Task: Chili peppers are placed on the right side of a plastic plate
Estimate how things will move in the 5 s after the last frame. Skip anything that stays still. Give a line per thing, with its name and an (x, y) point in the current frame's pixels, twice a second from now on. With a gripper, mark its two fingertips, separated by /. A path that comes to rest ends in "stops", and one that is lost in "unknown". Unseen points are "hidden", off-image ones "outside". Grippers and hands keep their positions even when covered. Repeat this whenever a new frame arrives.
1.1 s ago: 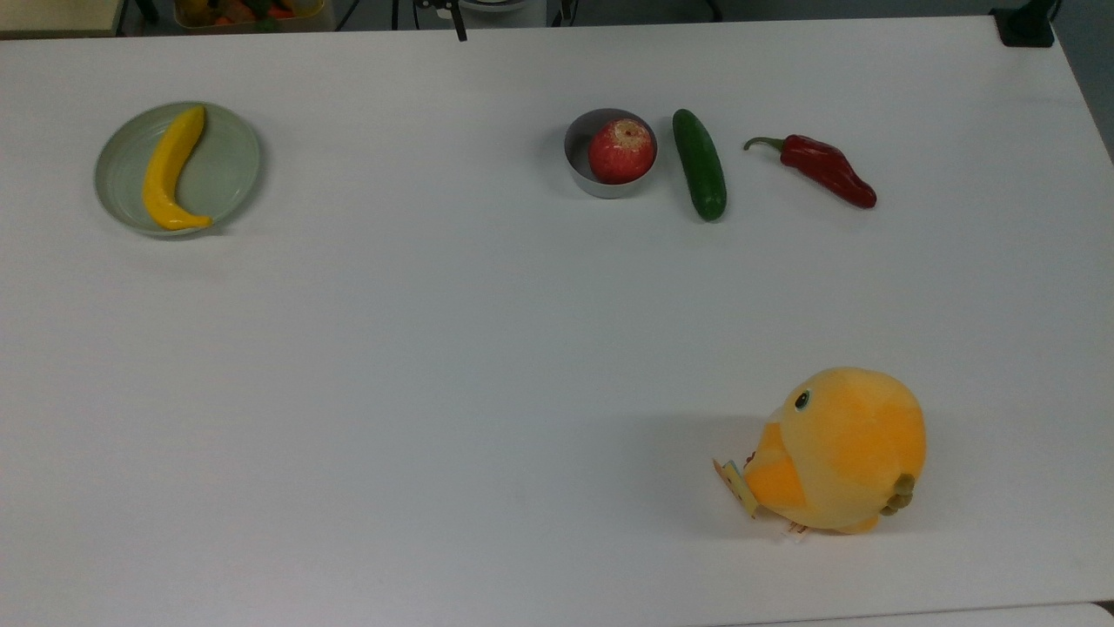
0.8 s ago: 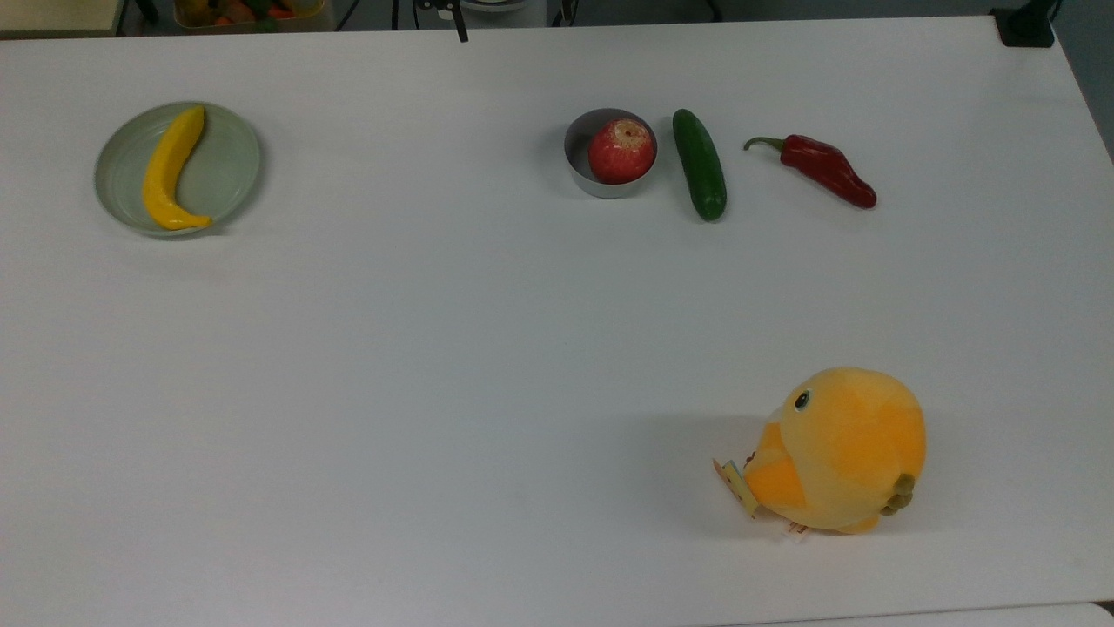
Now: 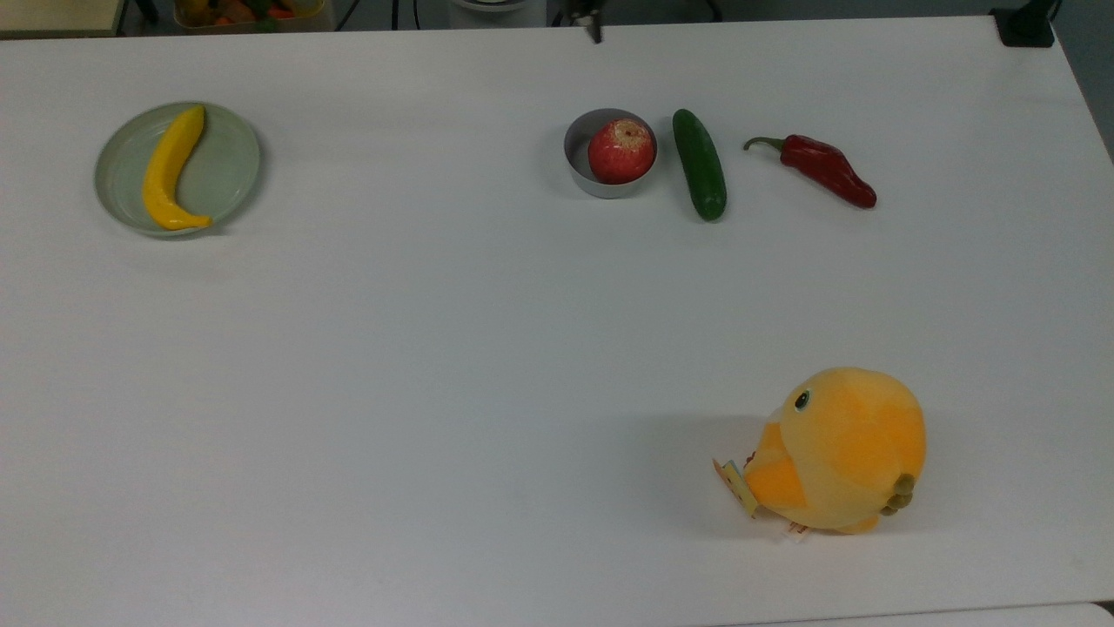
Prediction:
red chili pepper: (823, 169) (823, 169) (823, 169) (823, 169) (823, 169) (824, 178) (826, 184) (828, 186) (824, 195) (776, 225) (617, 260)
gripper: (599, 34)/outside (717, 50)/(777, 4) (748, 101)/(798, 56) (763, 140)/(811, 99) (765, 162)/(809, 126) (779, 156)/(796, 142) (783, 153)/(792, 146) (788, 152)/(794, 146) (786, 155)/(793, 150) (743, 178)/(751, 173) (607, 208)/(618, 206)

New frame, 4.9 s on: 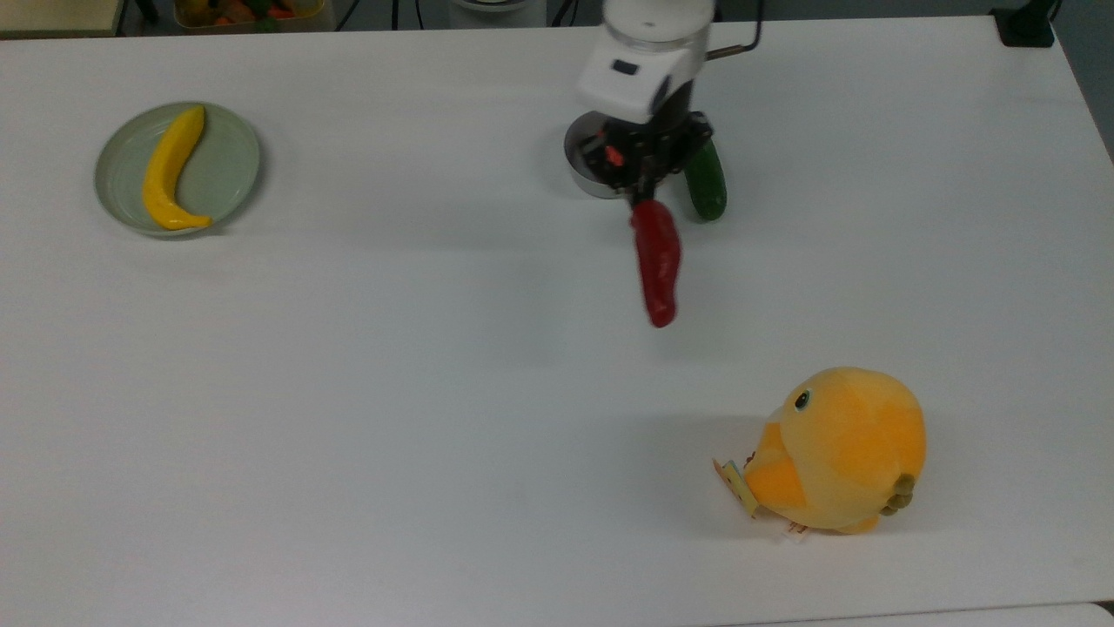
red chili pepper: (654, 258) (415, 275) (204, 237) (78, 163) (53, 152) (50, 164) (55, 169) (60, 175) stops
gripper: (632, 203)/(642, 201) (416, 221)/(428, 220) (211, 181)/(224, 181) (85, 115)/(97, 114) (54, 109)/(65, 108) (52, 121)/(62, 120) (47, 123)/(68, 122) (10, 118)/(88, 113) (20, 52)/(103, 44) outside outside

